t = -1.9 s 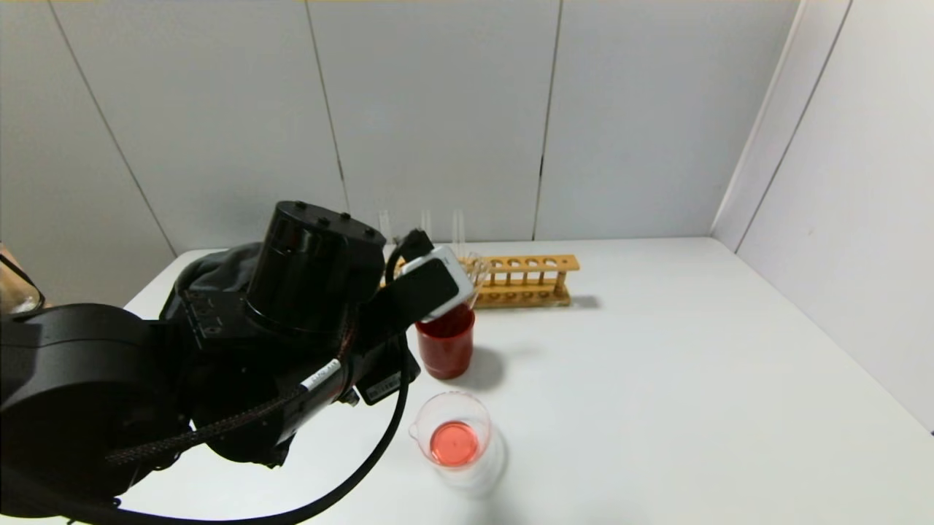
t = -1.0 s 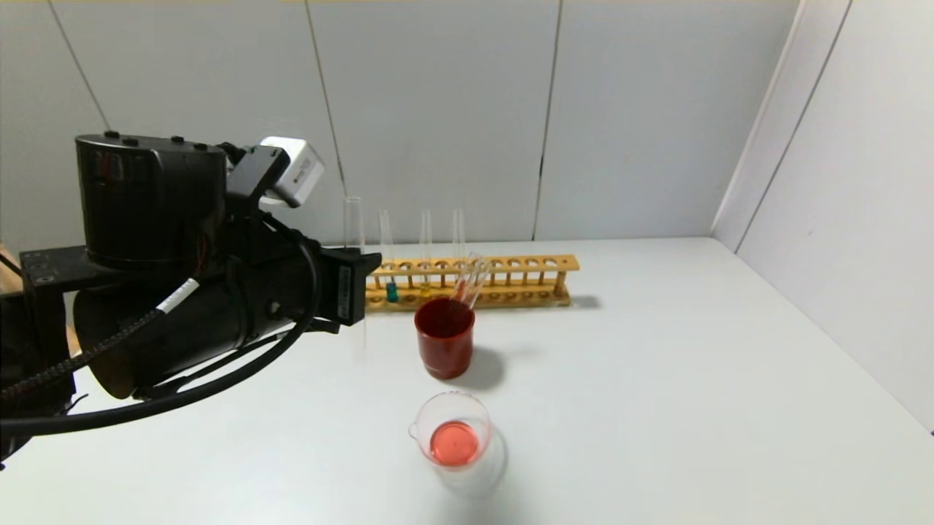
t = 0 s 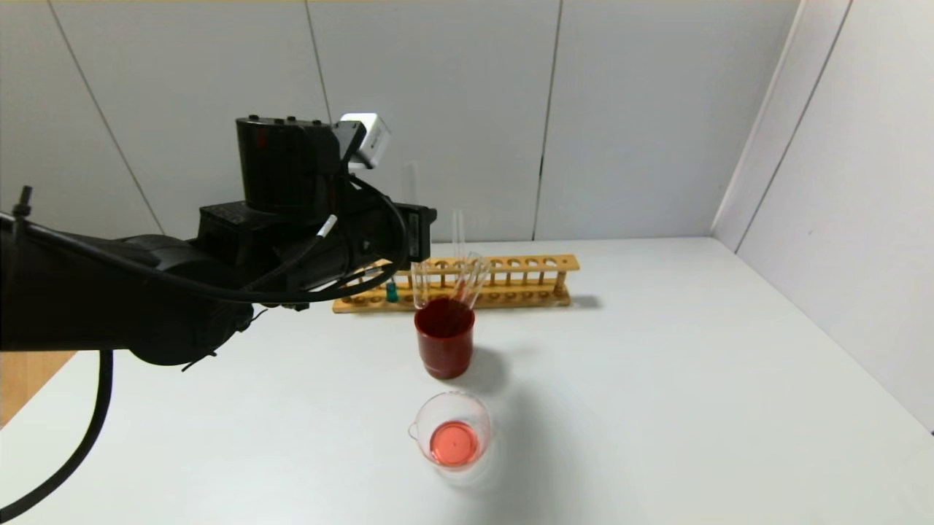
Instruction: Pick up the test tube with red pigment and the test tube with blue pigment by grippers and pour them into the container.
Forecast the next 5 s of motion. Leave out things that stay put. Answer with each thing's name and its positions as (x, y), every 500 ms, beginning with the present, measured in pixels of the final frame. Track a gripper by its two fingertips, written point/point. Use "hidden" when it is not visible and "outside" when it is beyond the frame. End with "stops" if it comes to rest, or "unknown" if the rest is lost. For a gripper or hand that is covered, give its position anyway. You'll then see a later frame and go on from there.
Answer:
clear test tube with red residue: (414, 236) (424, 253) (434, 271) (442, 285) (438, 290) (435, 295) stops
robot's left gripper: (421, 214)/(432, 216) (440, 237)/(450, 239) (445, 247)/(455, 249) (447, 260)/(457, 262) (447, 263)/(458, 265) (433, 258)/(475, 268) (414, 223)/(476, 240) (330, 199)/(404, 212) (252, 221)/(333, 233) (177, 259)/(266, 269) (152, 270)/(243, 279)

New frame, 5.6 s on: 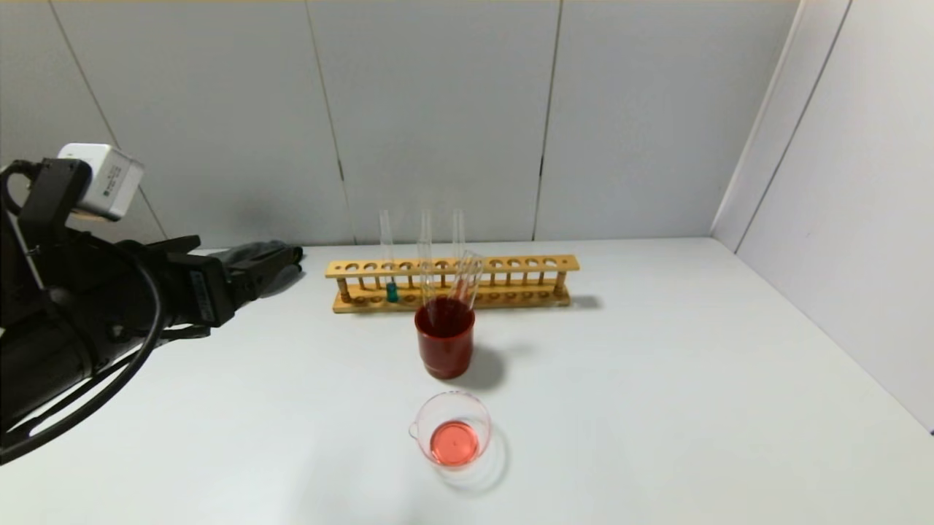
robot's left gripper: (201, 246)/(284, 254) (268, 224)/(340, 229) (315, 218)/(378, 222) (329, 237)/(389, 242) (341, 240)/(399, 245) (346, 237)/(403, 242) (344, 236)/(400, 243) (349, 236)/(404, 242) (354, 236)/(408, 241) (360, 237)/(394, 240) (373, 237)/(382, 238)

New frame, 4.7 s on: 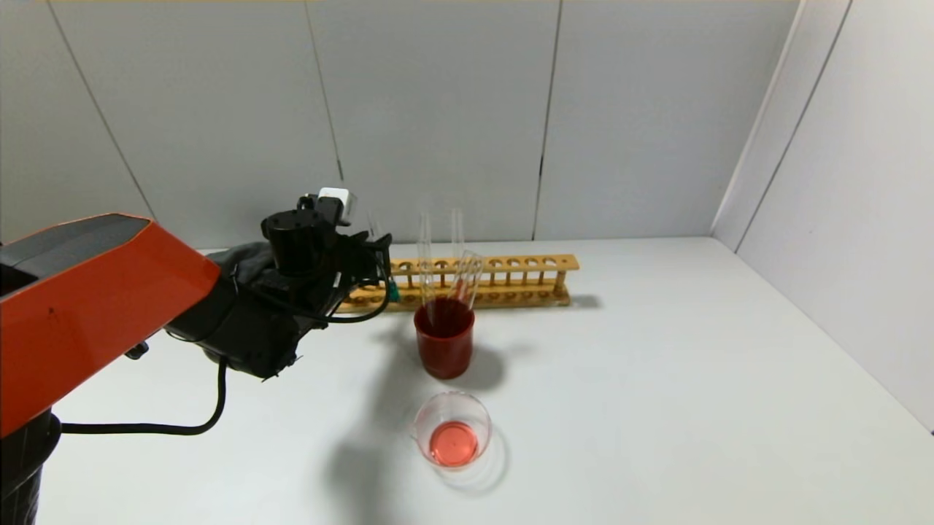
test tube with blue liquid: (382, 258) (382, 253) (379, 230) (377, 201) (347, 188) (310, 196) (277, 273) (258, 330) (280, 341) (313, 342) (337, 352)
robot's left gripper: (368, 237)/(387, 239) (372, 234)/(381, 235) (375, 213)/(385, 215) (372, 183)/(383, 185) (351, 161)/(362, 163) (307, 172)/(320, 175) (263, 253)/(276, 259) (261, 311)/(273, 319) (284, 320)/(295, 328) (323, 319)/(334, 329) (352, 325)/(362, 336)

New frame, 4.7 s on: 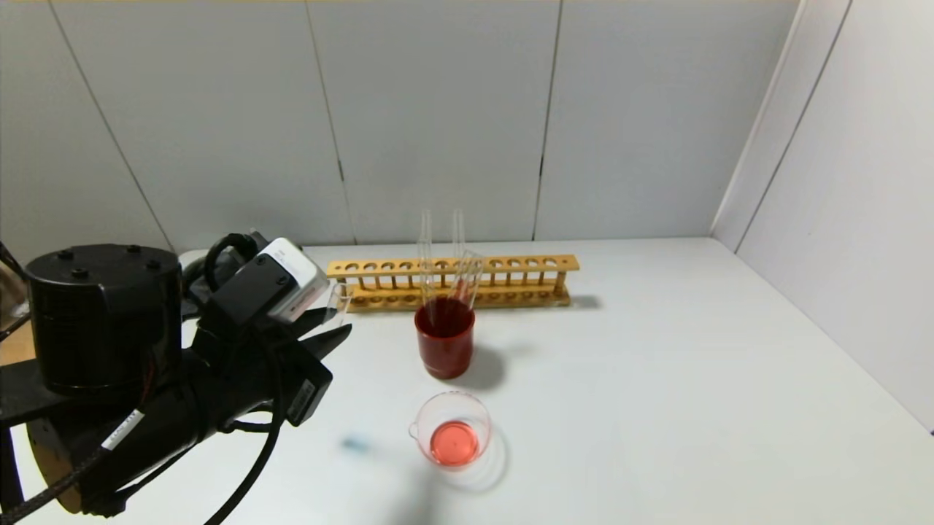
test tube with blue liquid: (323, 344) (349, 357) hidden hidden hidden hidden hidden hidden hidden hidden hidden
robot's left gripper: (334, 321)/(345, 331) (369, 334)/(378, 345) (395, 346)/(403, 359) (406, 361)/(412, 375) (412, 360)/(418, 373) (419, 368)/(424, 382) (410, 384)/(413, 398) (409, 385)/(411, 400) (397, 387)/(397, 402) (403, 383)/(402, 397) (406, 386)/(405, 400)

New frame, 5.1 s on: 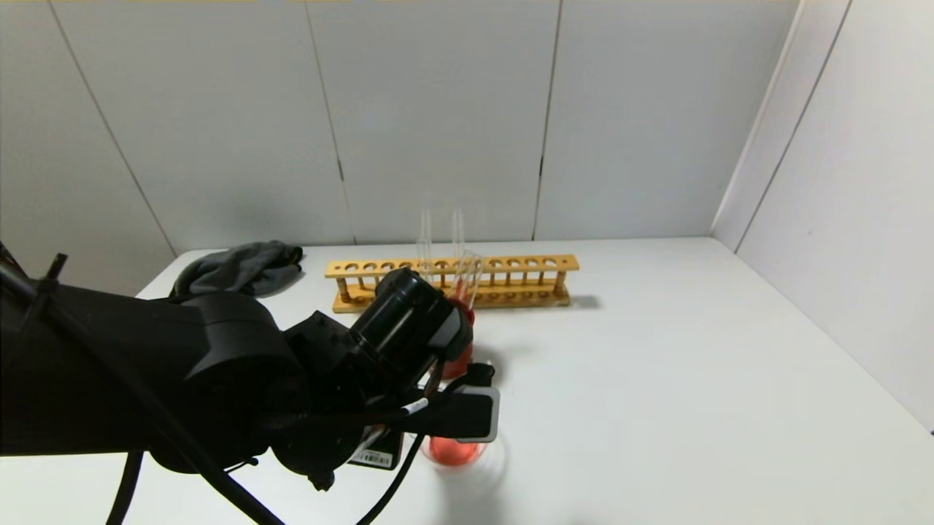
robot's left gripper: (404, 385)/(402, 399) (409, 383)/(406, 397) (412, 391)/(408, 405) (408, 397)/(404, 411) (399, 402)/(394, 416) (396, 403)/(391, 418) (396, 401)/(391, 415) (395, 400)/(389, 414) (399, 393)/(393, 407) stops

